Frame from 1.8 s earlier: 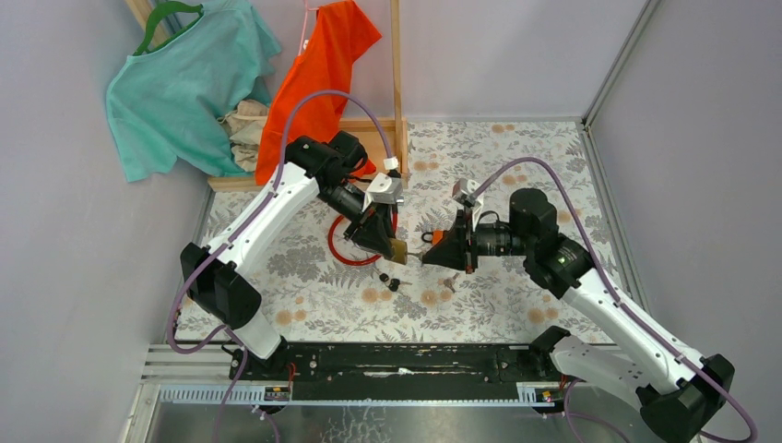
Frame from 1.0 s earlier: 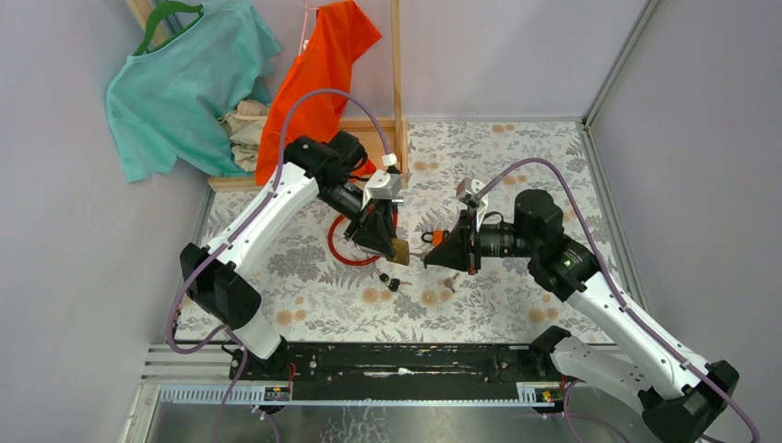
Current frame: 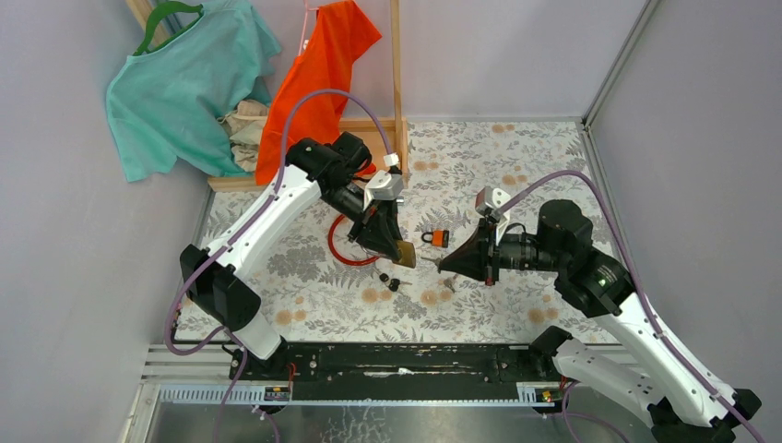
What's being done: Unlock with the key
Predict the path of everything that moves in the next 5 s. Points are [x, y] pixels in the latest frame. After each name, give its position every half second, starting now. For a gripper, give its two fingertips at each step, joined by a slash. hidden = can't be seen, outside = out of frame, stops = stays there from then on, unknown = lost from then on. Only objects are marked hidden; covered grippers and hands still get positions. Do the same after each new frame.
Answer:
brass padlock: [401, 252] [402, 253] [402, 253] [402, 253] [402, 252] [403, 251] [401, 251] [396, 250] [393, 250] [386, 259] [382, 262]
small silver key: [433, 261] [429, 259] [428, 258] [428, 258] [427, 257] [426, 257] [423, 257] [415, 258] [412, 257] [411, 267] [412, 271]
robot's right gripper: [440, 263]/[440, 263] [435, 262]/[435, 262] [434, 259]/[434, 259] [434, 259]/[434, 259] [434, 259]/[434, 259] [430, 259]/[430, 259] [428, 259]/[428, 259] [415, 258]/[415, 258] [414, 250]/[414, 250] [411, 246]/[416, 245] [406, 254]/[414, 231]

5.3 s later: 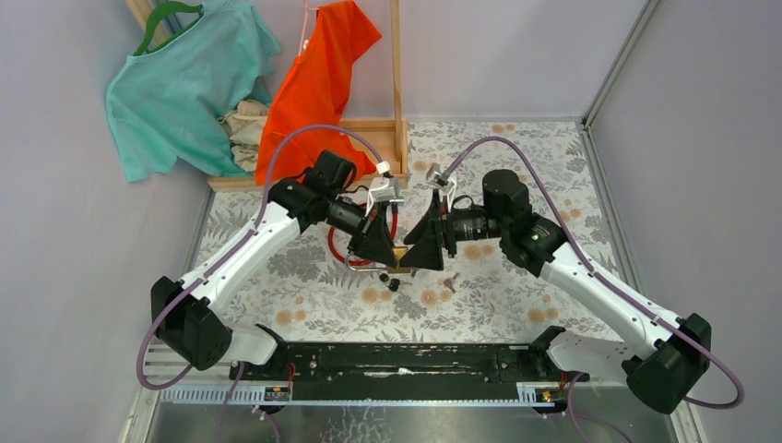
brass padlock: [384, 259] [383, 257] [390, 256] [397, 248] [413, 226] [431, 207] [452, 199] [455, 206] [462, 210] stops
small silver key: [413, 268] [413, 265] hidden hidden hidden hidden [465, 210] [467, 221] [473, 225] hidden hidden
robot's left gripper: [399, 258]/[398, 262] [398, 253]/[398, 257] [391, 247]/[385, 265] [374, 257]/[374, 260] [381, 224]/[381, 224] [361, 191]/[378, 221] [352, 185]/[373, 213] [351, 189]/[372, 217] [350, 196]/[370, 224] [342, 194]/[364, 220] [335, 191]/[358, 216]
robot's right gripper: [400, 261]/[404, 241] [397, 254]/[398, 250] [399, 252]/[400, 251] [403, 246]/[404, 245] [416, 217]/[418, 218] [440, 199]/[442, 200] [457, 197]/[460, 197] [460, 204]/[463, 205] [462, 200]/[480, 205] [444, 230]/[471, 231] [443, 279]/[465, 278]

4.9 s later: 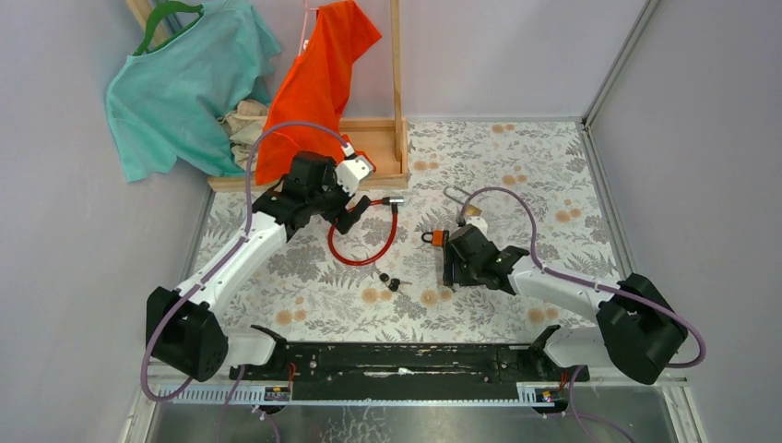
silver keys on a ring: [451, 283] [451, 283] [451, 283] [449, 285] [447, 288] hidden hidden hidden [434, 288] [400, 278] [385, 275]
robot's left gripper: [335, 191]/[358, 216] [335, 192]/[359, 217] [336, 194]/[359, 219] [336, 196]/[358, 221] [342, 202]/[362, 227] [346, 207]/[364, 233] [346, 205]/[364, 230] [346, 204]/[364, 230] [350, 211]/[366, 237] [378, 247]/[376, 273] [386, 268]/[373, 293]
robot's right gripper: [445, 277]/[467, 276] [436, 275]/[455, 275] [437, 279]/[454, 277] [446, 278]/[447, 278] [442, 277]/[442, 277] [434, 287]/[456, 281] [434, 290]/[446, 285] [439, 288]/[439, 288] [435, 282]/[435, 282] [403, 272]/[403, 272] [386, 267]/[386, 267]

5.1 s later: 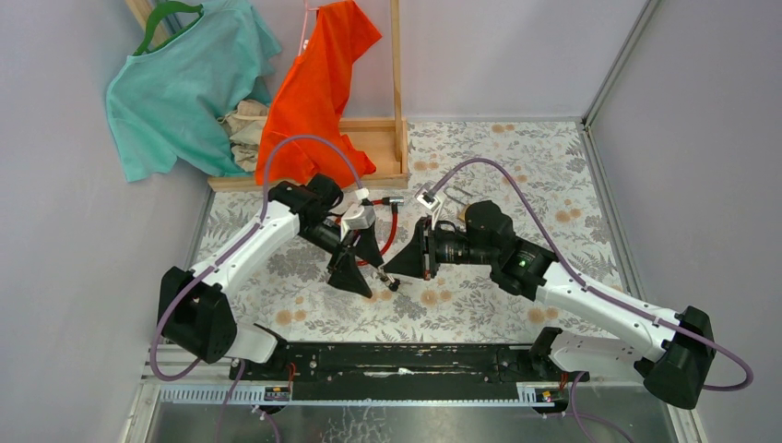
silver keys on a ring: [384, 275] [382, 269] [381, 263] [375, 259] [379, 252] [383, 244] [387, 239] [390, 239] [396, 244] [413, 254] [412, 259]
robot's left gripper: [386, 270]/[373, 294] [382, 275]/[380, 279] [376, 264]/[376, 264] [372, 242]/[372, 242] [383, 231]/[383, 231] [383, 228]/[383, 228] [386, 224]/[386, 224] [388, 218]/[388, 218] [387, 202]/[381, 215] [387, 210]/[390, 252] [401, 241]/[401, 267]
robot's right gripper: [385, 267]/[385, 267] [385, 259]/[385, 259] [386, 258]/[394, 250] [387, 243]/[399, 236] [380, 241]/[384, 238] [399, 225]/[403, 222] [387, 225]/[388, 224] [387, 229]/[387, 229] [395, 227]/[395, 227] [415, 240]/[415, 240] [414, 250]/[414, 250]

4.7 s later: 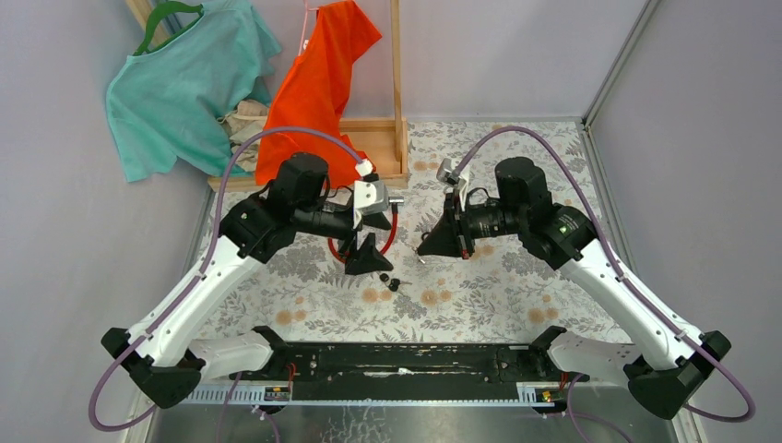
silver keys on a ring: [420, 258] [407, 259] [407, 264] [406, 268] [404, 268] [402, 265] [402, 263] [401, 261] [401, 259] [401, 255] [397, 252]
robot's left gripper: [392, 229]/[395, 265] [404, 246]/[404, 260] [405, 250]/[405, 254] [403, 256]/[403, 256] [400, 254]/[400, 254] [398, 253]/[398, 253] [397, 252]/[397, 252] [397, 250]/[397, 250] [396, 250]/[396, 250] [397, 242]/[397, 242] [397, 240]/[397, 240]
robot's right gripper: [419, 249]/[419, 249] [411, 252]/[411, 252] [406, 254]/[406, 254] [404, 259]/[404, 259] [403, 266]/[404, 254] [402, 250]/[402, 242] [401, 249]/[402, 241] [407, 242]/[410, 230] [404, 246]/[404, 242] [404, 250]/[404, 245] [402, 244]/[402, 244]

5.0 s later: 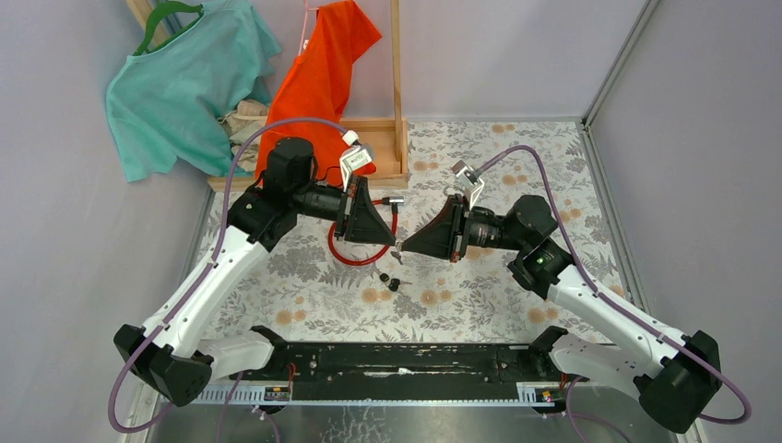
silver keys on a ring: [397, 252] [409, 254] [420, 254] [426, 253] [427, 252] [429, 253] [432, 257] [442, 251] [441, 240] [436, 245] [431, 250]
robot's left gripper: [397, 240]/[397, 240] [367, 204]/[378, 216] [366, 196]/[377, 207] [365, 189]/[376, 202] [367, 198]/[376, 207] [374, 202]/[379, 212] [378, 206]/[379, 208] [369, 191]/[369, 192] [379, 205]/[379, 207] [374, 219]/[374, 221] [376, 215]/[376, 217]
robot's right gripper: [402, 244]/[402, 244] [411, 255]/[411, 255] [428, 249]/[428, 249] [431, 246]/[431, 246] [432, 245]/[432, 245] [434, 247]/[434, 247] [438, 250]/[438, 250] [446, 241]/[446, 241] [448, 233]/[448, 233] [453, 237]/[453, 237] [438, 245]/[438, 245]

